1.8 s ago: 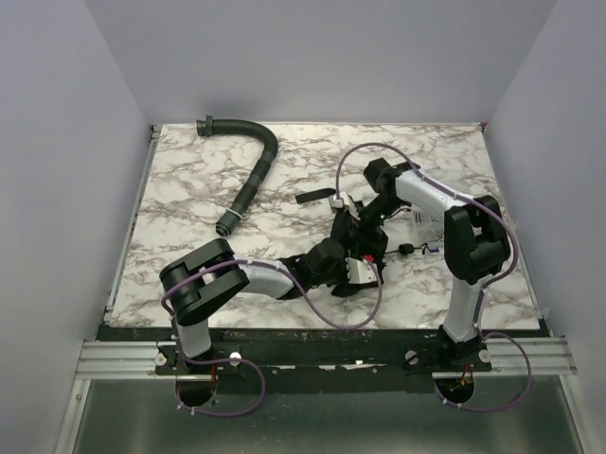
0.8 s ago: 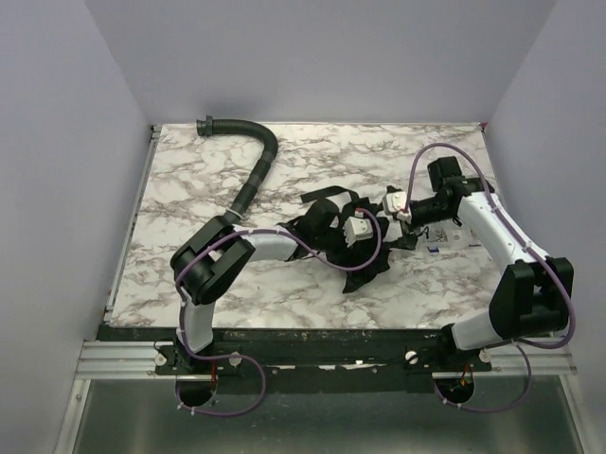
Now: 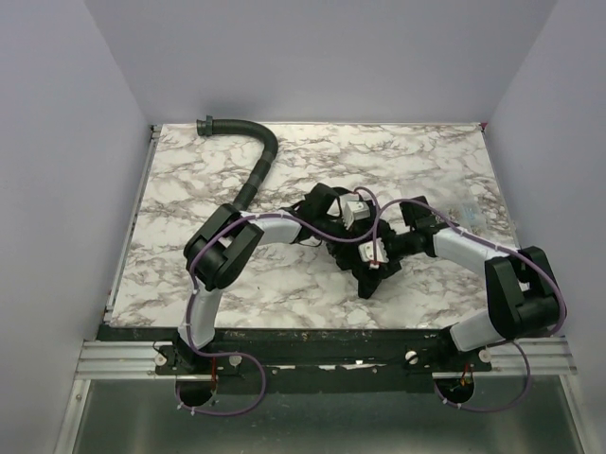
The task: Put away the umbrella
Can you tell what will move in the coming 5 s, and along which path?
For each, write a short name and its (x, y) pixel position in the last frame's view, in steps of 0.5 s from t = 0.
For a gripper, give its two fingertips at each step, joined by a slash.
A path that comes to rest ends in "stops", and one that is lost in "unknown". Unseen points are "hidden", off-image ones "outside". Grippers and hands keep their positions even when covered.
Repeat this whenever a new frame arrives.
black folding umbrella: (363, 248) (353, 247) (353, 246) (358, 244) (363, 242) (367, 240) (358, 236) (352, 238) (343, 236) (344, 237) (352, 237)
robot's left gripper: (356, 262)/(358, 265) (339, 256)/(345, 262) (310, 248)/(322, 268) (341, 249)/(344, 277) (354, 256)/(354, 256) (358, 268)/(358, 268) (351, 256)/(351, 256) (347, 257)/(347, 257) (340, 247)/(348, 248) (302, 219)/(318, 240) (331, 240)/(338, 272)
robot's right gripper: (373, 266)/(364, 240) (356, 262)/(352, 252) (355, 267)/(351, 257) (352, 269)/(350, 261) (362, 265)/(361, 254) (401, 223)/(404, 204) (391, 259)/(384, 225) (366, 261)/(359, 230) (355, 250)/(353, 240) (357, 258)/(354, 251) (356, 263)/(354, 257)

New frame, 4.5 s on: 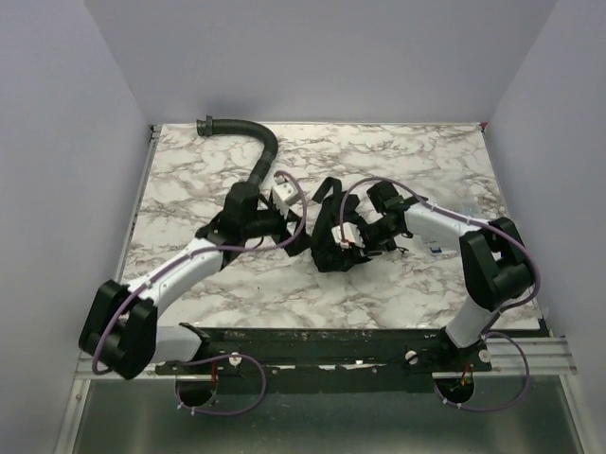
black folding umbrella: (344, 237) (352, 237) (361, 237) (368, 236) (369, 234) (364, 235) (354, 226) (351, 223) (361, 243) (368, 258) (371, 259)
robot's left gripper: (302, 219)/(318, 241) (332, 240)/(338, 272) (341, 240)/(343, 248) (348, 251)/(349, 254) (349, 250)/(350, 252) (352, 255)/(354, 256) (339, 237)/(353, 242) (318, 213)/(335, 228) (318, 230)/(330, 257) (350, 266)/(351, 299) (354, 250)/(357, 281)
robot's right gripper: (357, 259)/(354, 251) (356, 263)/(354, 257) (367, 263)/(365, 256) (379, 252)/(376, 234) (390, 254)/(386, 220) (370, 260)/(363, 228) (363, 245)/(358, 228) (361, 244)/(359, 236) (368, 268)/(366, 263) (370, 277)/(369, 274) (371, 278)/(370, 275)

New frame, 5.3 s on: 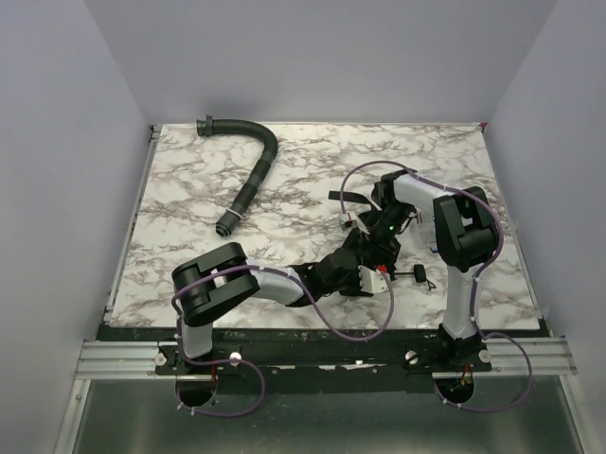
black folding umbrella: (372, 258) (370, 249) (367, 239) (365, 237) (363, 239) (354, 243) (360, 257) (365, 258) (370, 257) (374, 251) (376, 252)
robot's left gripper: (360, 258)/(362, 278) (358, 259)/(360, 268) (357, 252)/(359, 260) (358, 250)/(360, 254) (356, 257)/(360, 259) (330, 250)/(344, 259) (319, 259)/(330, 287) (351, 257)/(355, 287) (354, 268)/(355, 276) (364, 264)/(366, 269) (367, 266)/(369, 270)
robot's right gripper: (373, 277)/(372, 273) (375, 266)/(372, 256) (398, 225)/(397, 202) (375, 259)/(366, 226) (369, 258)/(365, 243) (364, 265)/(361, 254) (363, 279)/(360, 270) (361, 281)/(359, 273) (377, 270)/(375, 248) (401, 255)/(399, 221) (389, 275)/(382, 242)

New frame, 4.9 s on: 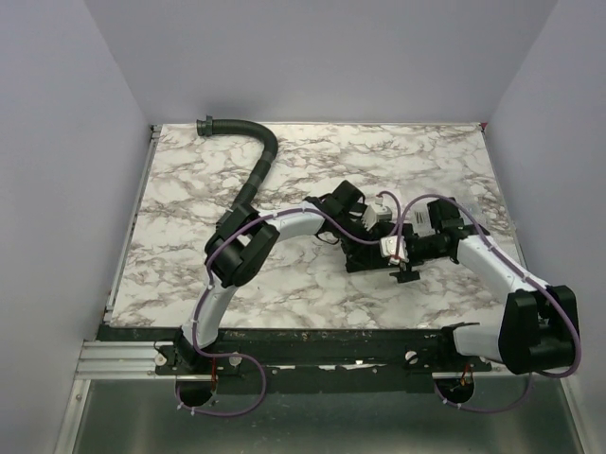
black folding umbrella: (376, 252) (377, 253) (379, 254) (381, 255) (382, 257) (384, 259) (384, 261) (384, 264) (387, 263) stops
robot's left gripper: (366, 266)/(369, 270) (366, 269)/(369, 273) (327, 252)/(345, 266) (340, 256)/(348, 289) (366, 251)/(365, 282) (365, 250)/(367, 275) (350, 261)/(354, 288) (366, 263)/(370, 285) (373, 271)/(375, 280) (368, 270)/(371, 275) (371, 270)/(374, 274)
robot's right gripper: (389, 273)/(383, 240) (385, 267)/(381, 251) (385, 267)/(382, 256) (384, 268)/(380, 258) (384, 269)/(380, 259) (385, 268)/(383, 258) (384, 279)/(381, 269) (384, 279)/(380, 269) (391, 280)/(386, 259) (407, 260)/(403, 228) (395, 281)/(387, 249)

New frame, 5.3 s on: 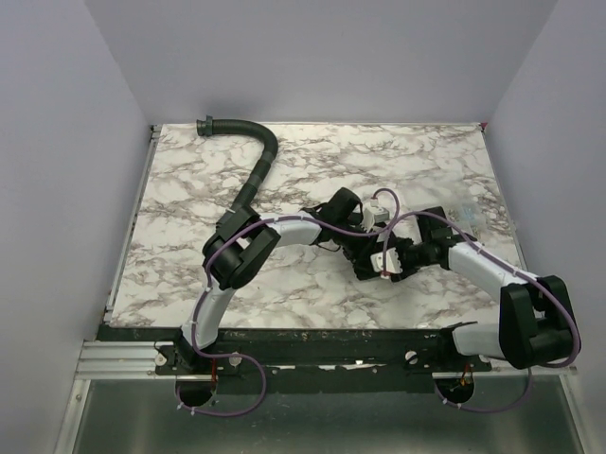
black folding umbrella: (386, 259) (386, 261) (378, 266) (372, 269) (371, 269) (370, 269) (372, 270) (374, 275) stops
robot's left gripper: (371, 270)/(375, 274) (335, 258)/(352, 268) (328, 236)/(344, 233) (328, 238)/(346, 233) (340, 239)/(358, 233) (351, 231)/(356, 229) (355, 231)/(355, 231) (338, 224)/(338, 224) (324, 240)/(332, 238) (301, 242)/(311, 243) (329, 241)/(342, 273)
robot's right gripper: (390, 268)/(385, 254) (388, 266)/(385, 257) (374, 277)/(368, 267) (367, 281)/(362, 270) (365, 279)/(361, 268) (365, 279)/(361, 269) (366, 278)/(363, 268) (374, 287)/(369, 277) stops

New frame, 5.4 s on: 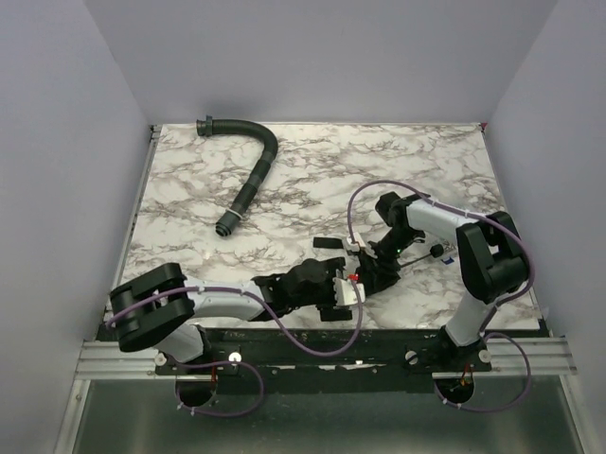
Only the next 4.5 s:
black folding umbrella: (375, 279) (375, 279) (378, 275) (380, 270) (377, 267) (375, 267) (370, 271) stops
robot's left gripper: (346, 271)/(350, 305) (366, 274)/(368, 299) (368, 277)/(370, 294) (365, 272)/(369, 286) (364, 274)/(367, 282) (364, 279)/(366, 284) (359, 279)/(362, 283) (325, 236)/(341, 254) (339, 258)/(348, 291) (358, 261)/(360, 292)
robot's right gripper: (375, 289)/(371, 281) (374, 289)/(370, 281) (376, 284)/(373, 276) (392, 232)/(389, 206) (397, 268)/(386, 235) (390, 286)/(378, 257) (379, 274)/(375, 266) stops

